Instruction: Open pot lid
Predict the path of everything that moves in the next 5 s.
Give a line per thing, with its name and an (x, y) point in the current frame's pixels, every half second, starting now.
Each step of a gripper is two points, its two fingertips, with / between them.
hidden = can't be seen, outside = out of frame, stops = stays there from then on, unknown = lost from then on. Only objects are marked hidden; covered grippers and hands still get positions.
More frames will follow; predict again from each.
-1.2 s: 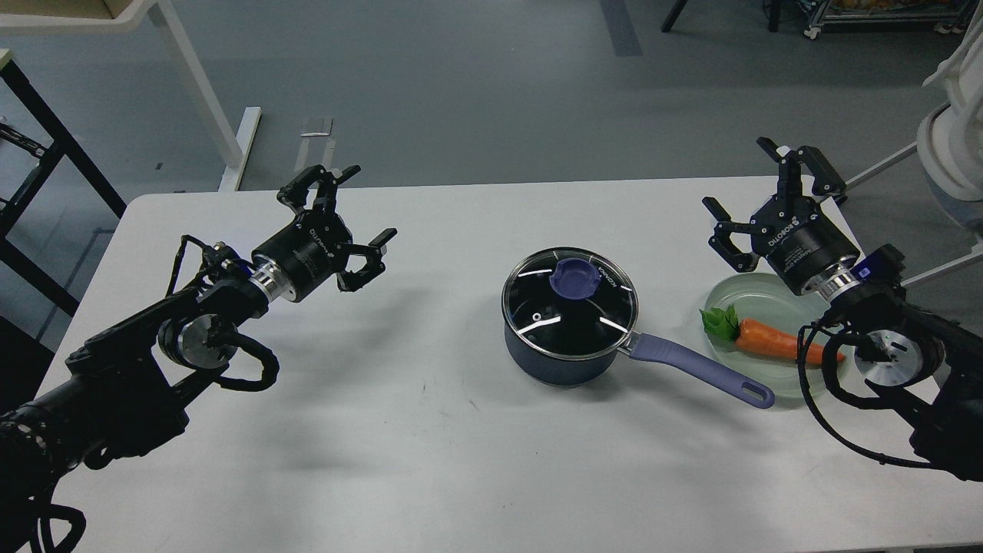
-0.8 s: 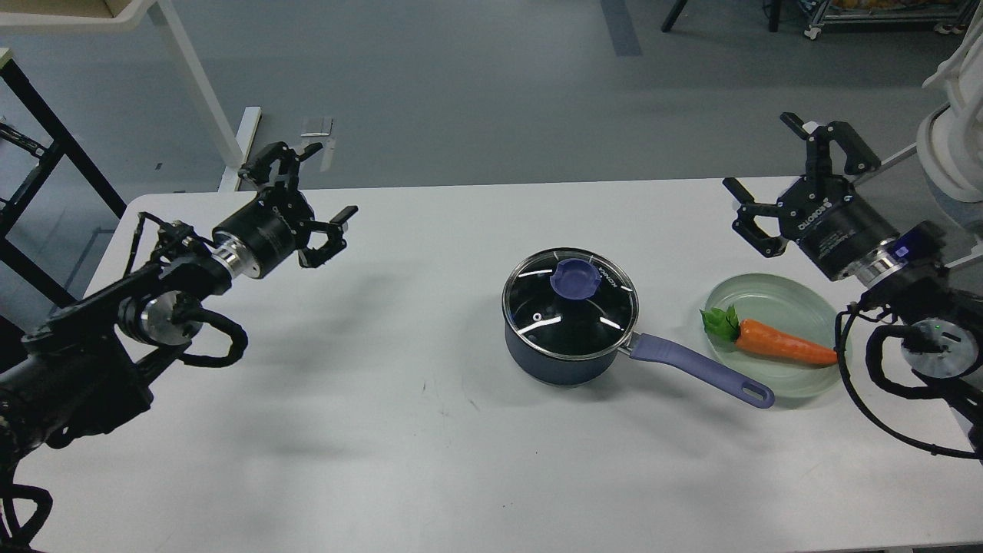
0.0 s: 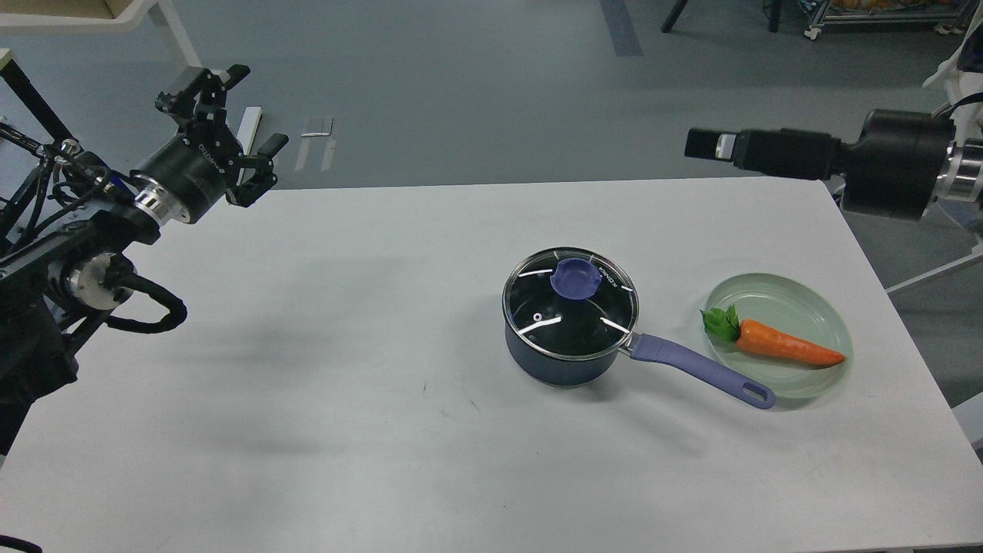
robot's left gripper: (245, 69)/(282, 133) (278, 67)/(313, 132) (285, 65)/(321, 130) (282, 65)/(318, 130) (315, 79)/(336, 141) (483, 191)/(448, 179) (566, 287)/(540, 227) (582, 315)/(558, 256) (599, 309)/(574, 251) (603, 312)/(582, 264) (596, 293)/(586, 270)
robot's right gripper: (687, 153)/(713, 155) (701, 335)/(736, 290) (702, 389)/(725, 352) (694, 403)/(709, 379) (698, 392)/(708, 377) stops

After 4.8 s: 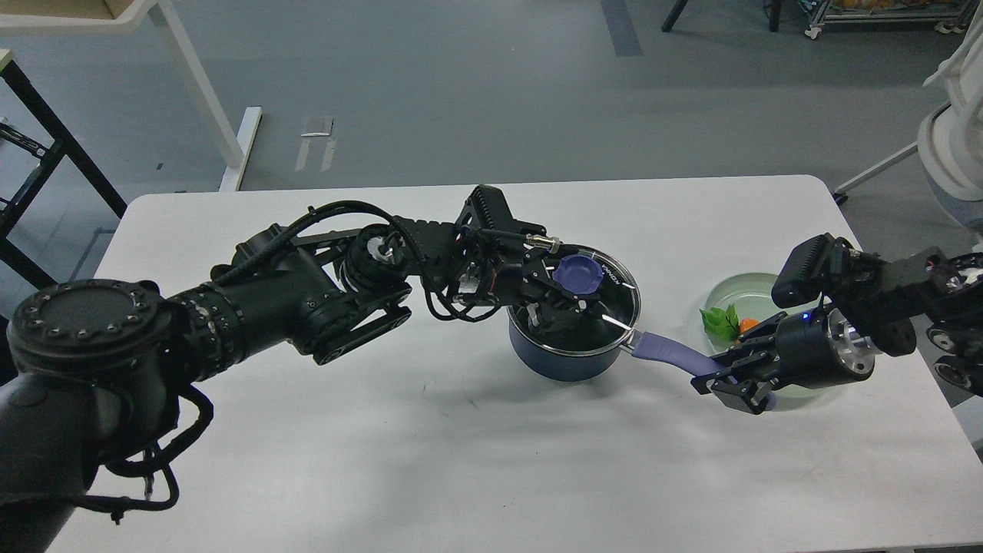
glass pot lid with blue knob: (574, 300) (562, 269) (443, 307) (323, 345) (233, 376) stops
robot's left gripper: (596, 294)/(585, 269) (588, 269)/(578, 245) (380, 260)/(368, 238) (250, 354)/(235, 333) (247, 365)/(229, 341) (245, 386)/(213, 345) (235, 330)/(190, 305) (218, 78)/(230, 140) (224, 65)/(259, 132) (227, 69)/(261, 137) (232, 84)/(266, 151)
robot's right gripper: (700, 391)/(710, 375) (701, 391)/(711, 375) (701, 390)/(711, 374) (698, 391)/(708, 375) (698, 391)/(708, 375) (698, 391)/(708, 375) (700, 391)/(710, 374) (701, 390)/(711, 373) (698, 400)/(718, 367) (688, 332)/(723, 296) (752, 39)/(742, 99)

